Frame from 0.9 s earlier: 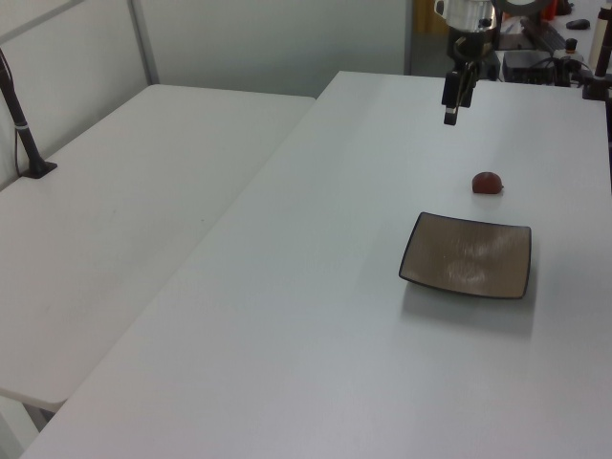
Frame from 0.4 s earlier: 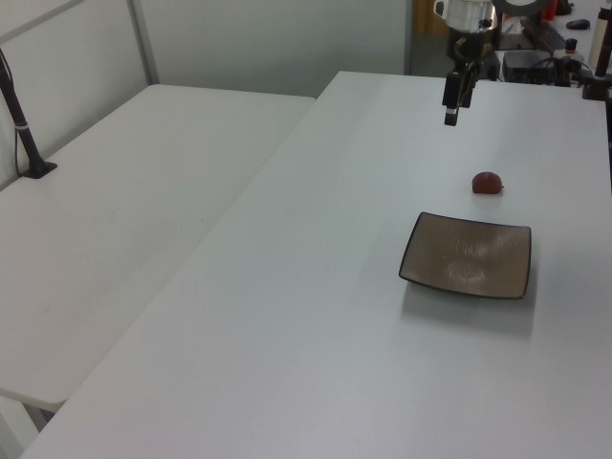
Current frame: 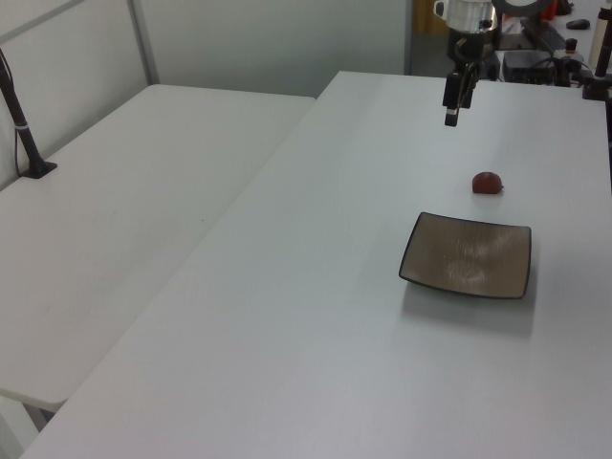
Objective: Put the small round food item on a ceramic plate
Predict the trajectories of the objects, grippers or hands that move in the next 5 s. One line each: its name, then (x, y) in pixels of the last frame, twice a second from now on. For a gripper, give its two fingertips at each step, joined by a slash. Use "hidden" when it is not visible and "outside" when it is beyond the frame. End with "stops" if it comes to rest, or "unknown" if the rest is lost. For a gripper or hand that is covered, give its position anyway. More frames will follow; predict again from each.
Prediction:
small round reddish-brown food item: (487, 183) (487, 183) (487, 183) (487, 183) (487, 183) (487, 183) (487, 183) (486, 182) (485, 175) (480, 173) (465, 197)
gripper: (464, 109)/(452, 127) (467, 110)/(456, 127) (480, 106)/(473, 126) (493, 111)/(489, 132) (494, 139)/(491, 161) (490, 160)/(488, 182) (490, 170)/(488, 192) (489, 183)/(489, 190) (488, 174)/(487, 181) (483, 168)/(482, 175) (467, 198)/(465, 206)

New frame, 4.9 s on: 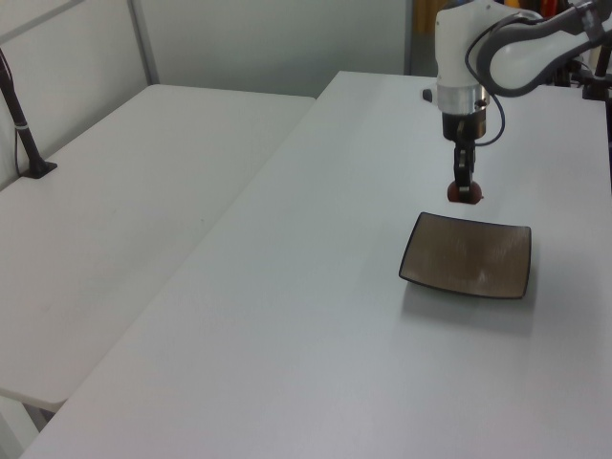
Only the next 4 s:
small round reddish-brown food item: (465, 192) (464, 224) (464, 245) (465, 260) stops
gripper: (467, 194)/(466, 202) (469, 226)/(468, 236) (466, 240)/(464, 259) (463, 224)/(459, 250) (466, 131)/(454, 152) (470, 100)/(453, 116) (472, 98)/(456, 113) (469, 105)/(455, 120) (467, 108)/(454, 125)

